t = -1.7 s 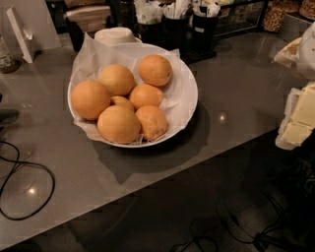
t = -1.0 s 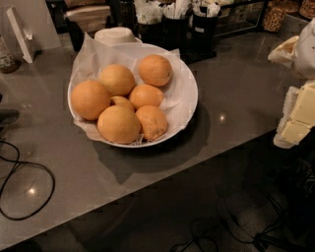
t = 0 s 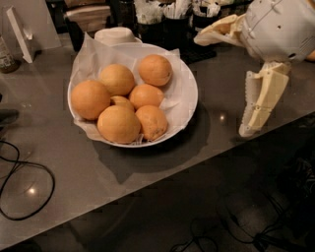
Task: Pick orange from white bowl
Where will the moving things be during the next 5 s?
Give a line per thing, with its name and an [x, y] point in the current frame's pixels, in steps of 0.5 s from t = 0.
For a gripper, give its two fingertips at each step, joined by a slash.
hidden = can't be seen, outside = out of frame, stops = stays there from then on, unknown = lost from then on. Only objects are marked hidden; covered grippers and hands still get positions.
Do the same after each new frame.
robot gripper: [195, 40]/[244, 133] [168, 34]/[216, 121] [148, 29]/[195, 106] [131, 22]/[178, 91] [115, 13]/[159, 81] [117, 8]/[159, 78] [116, 7]/[157, 76] [116, 13]/[152, 73] [119, 27]/[142, 67] [122, 34]/[139, 65] [128, 29]/[151, 74]

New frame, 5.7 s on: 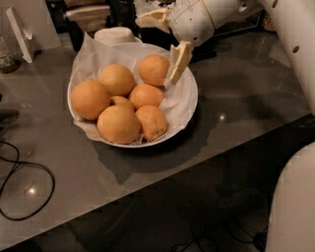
orange: [155, 70] [155, 70] [155, 70] [155, 70] [152, 69] [147, 67] [143, 64] [139, 64] [132, 62] [132, 62] [129, 63]
robot gripper: [137, 22]/[167, 86] [140, 27]/[168, 89] [143, 33]/[169, 92] [145, 38]/[166, 94] [145, 40]/[158, 87] [145, 40]/[152, 79] [143, 44]/[150, 73] [140, 45]/[146, 74] [132, 42]/[139, 72] [132, 42]/[139, 72] [128, 43]/[137, 72]

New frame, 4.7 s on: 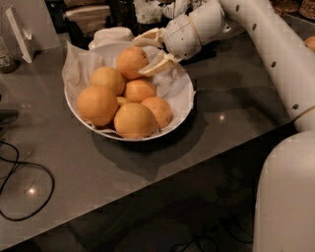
orange: [132, 62] [128, 63] [127, 64] [127, 65] [127, 64] [123, 64] [122, 66] [123, 64] [128, 62] [130, 52] [127, 53]
robot gripper: [132, 42]/[139, 72] [127, 43]/[136, 73] [122, 45]/[141, 82] [116, 44]/[147, 91] [108, 39]/[146, 92] [106, 42]/[141, 88] [111, 52]/[133, 80] [112, 49]/[128, 75] [117, 47]/[132, 74] [119, 32]/[134, 68] [115, 31]/[132, 74]

